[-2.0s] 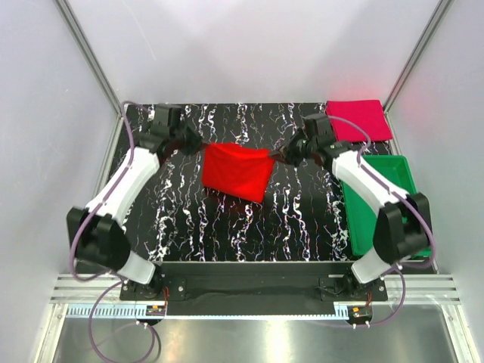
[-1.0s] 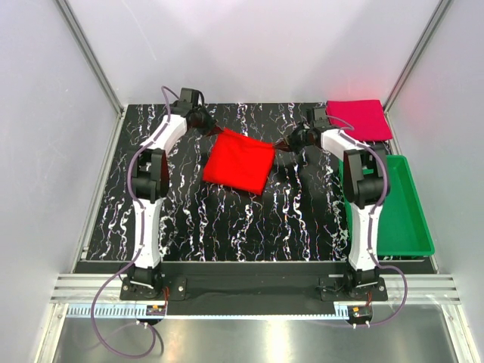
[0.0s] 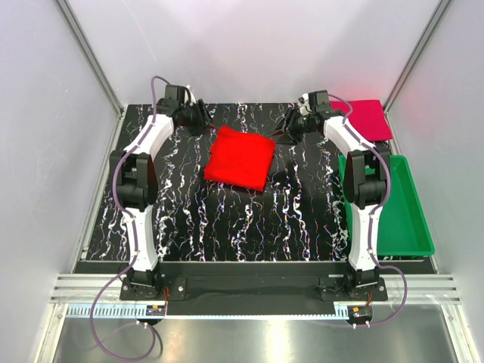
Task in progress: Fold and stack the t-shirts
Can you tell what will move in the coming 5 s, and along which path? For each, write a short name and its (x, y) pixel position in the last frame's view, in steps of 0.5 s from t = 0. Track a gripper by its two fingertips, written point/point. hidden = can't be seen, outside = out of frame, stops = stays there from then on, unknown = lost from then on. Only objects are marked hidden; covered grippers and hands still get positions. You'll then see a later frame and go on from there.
robot's left gripper: (210, 132)/(218, 127) (218, 167)/(226, 164) (214, 178)/(222, 174) (205, 148)/(213, 142) (205, 150)/(213, 143) (201, 149)/(207, 142) (203, 152)/(210, 144) (210, 130)/(216, 124) (218, 136)/(224, 129) (217, 136)/(222, 131) (214, 138)/(221, 132)
robot's right gripper: (269, 137)/(274, 142) (242, 169)/(247, 174) (257, 177)/(262, 183) (262, 158)/(267, 164) (261, 156)/(267, 162) (263, 149)/(268, 155) (266, 154)/(272, 160) (267, 137)/(273, 143) stops

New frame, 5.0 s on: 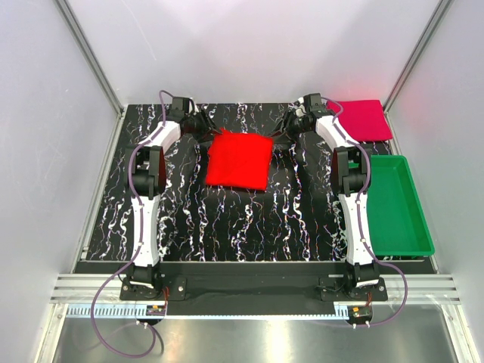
red t-shirt: (239, 160) (239, 160) (239, 160) (238, 165) (238, 174) (240, 196) (241, 210) (241, 210) (239, 201) stops
robot's left gripper: (214, 138)/(221, 132) (216, 136)/(220, 133) (219, 134)/(219, 134) (214, 134)/(214, 134) (203, 179)/(203, 179) (200, 230)/(200, 230) (186, 240)/(197, 234) (204, 199)/(213, 195) (221, 173)/(228, 169) (208, 181)/(219, 178) (210, 199)/(222, 199)
robot's right gripper: (269, 137)/(275, 143) (269, 141)/(273, 145) (271, 143)/(271, 143) (268, 147)/(268, 147) (260, 184)/(260, 184) (269, 234)/(269, 234) (269, 252)/(278, 258) (265, 188)/(270, 190) (256, 174)/(259, 175) (268, 189)/(281, 194) (270, 211)/(283, 219)

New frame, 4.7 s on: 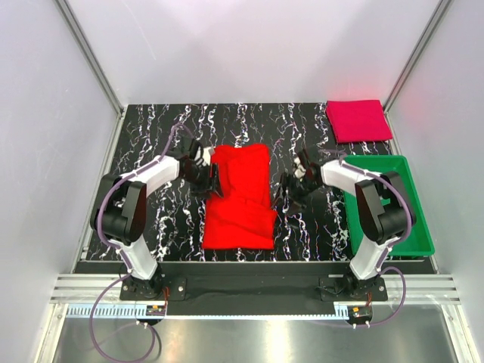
robot's left gripper: (211, 197)/(222, 196) (208, 199)/(219, 199) (214, 202)/(216, 202) (212, 195)/(212, 195) (206, 204)/(210, 204) (199, 177)/(208, 175) (225, 163)/(232, 161) (211, 170)/(220, 169) (210, 185)/(218, 184) (213, 191)/(219, 190) (211, 190)/(211, 190)
robot's right gripper: (272, 207)/(285, 214) (267, 207)/(278, 215) (271, 211)/(273, 213) (268, 200)/(268, 200) (267, 199)/(267, 199) stops

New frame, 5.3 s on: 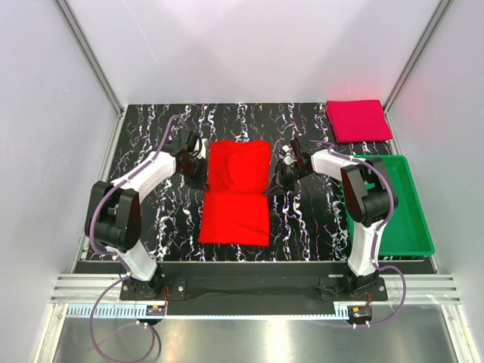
robot's left gripper: (208, 189)/(208, 189) (205, 192)/(205, 192) (207, 187)/(207, 187) (197, 186)/(207, 185) (216, 220)/(221, 218) (213, 225)/(221, 222) (217, 204)/(223, 200) (209, 201)/(217, 198) (211, 228)/(216, 225) (202, 228)/(212, 221) (201, 237)/(209, 228)
robot's right gripper: (264, 196)/(264, 196) (261, 189)/(261, 189) (266, 193)/(266, 193) (271, 192)/(280, 197) (239, 226)/(240, 227) (254, 238)/(256, 239) (263, 196)/(265, 198) (269, 192)/(276, 196) (252, 237)/(253, 238) (261, 226)/(270, 233) (271, 235)/(278, 246)

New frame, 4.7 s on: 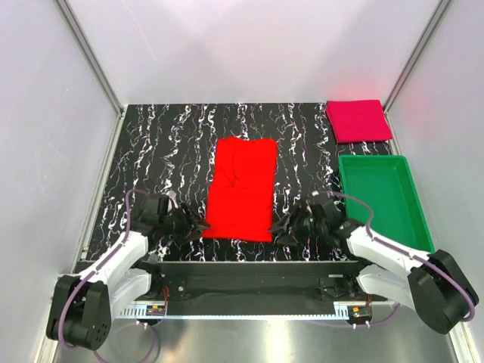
red t-shirt: (242, 189) (242, 189) (242, 189) (242, 189) (242, 189) (242, 191) (243, 203) (242, 208) (240, 202) (240, 193) (240, 187)
robot's left gripper: (200, 235)/(209, 226) (203, 237)/(209, 228) (204, 236)/(208, 229) (203, 236)/(206, 231) (204, 236)/(205, 233) (204, 235)/(204, 235) (204, 242)/(204, 242) (195, 243)/(195, 243) (202, 197)/(202, 197) (208, 165)/(208, 164) (213, 156)/(213, 156)
robot's right gripper: (270, 231)/(278, 240) (268, 234)/(274, 244) (269, 233)/(273, 241) (270, 234)/(273, 241) (265, 232)/(269, 240) (268, 237)/(268, 237) (279, 253)/(279, 253) (277, 256)/(277, 256) (279, 198)/(279, 198) (276, 173)/(276, 173) (275, 169)/(275, 169)

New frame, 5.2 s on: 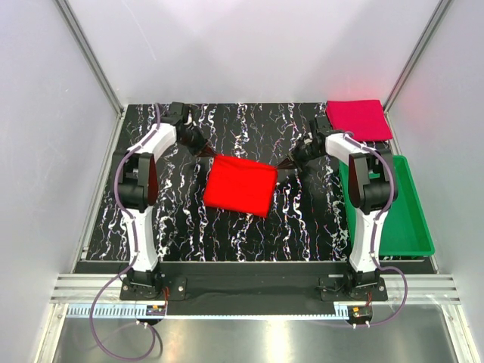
red t-shirt: (240, 185) (243, 183) (243, 185) (244, 185) (245, 185) (247, 184) (249, 184) stops
robot's left gripper: (216, 154)/(216, 154) (209, 147)/(215, 144) (231, 160)/(237, 158) (218, 164)/(228, 161) (217, 193)/(224, 191) (208, 198)/(220, 193) (239, 225)/(247, 214) (258, 217)/(262, 208) (262, 209)/(262, 209) (265, 204)/(265, 203) (264, 204)/(264, 203)
robot's right gripper: (276, 169)/(276, 169) (281, 154)/(289, 160) (256, 165)/(262, 171) (256, 163)/(265, 169) (251, 207)/(254, 209) (258, 205)/(267, 211) (278, 183)/(292, 195) (284, 190)/(300, 200) (276, 192)/(294, 203) (271, 187)/(286, 198) (268, 185)/(277, 196)

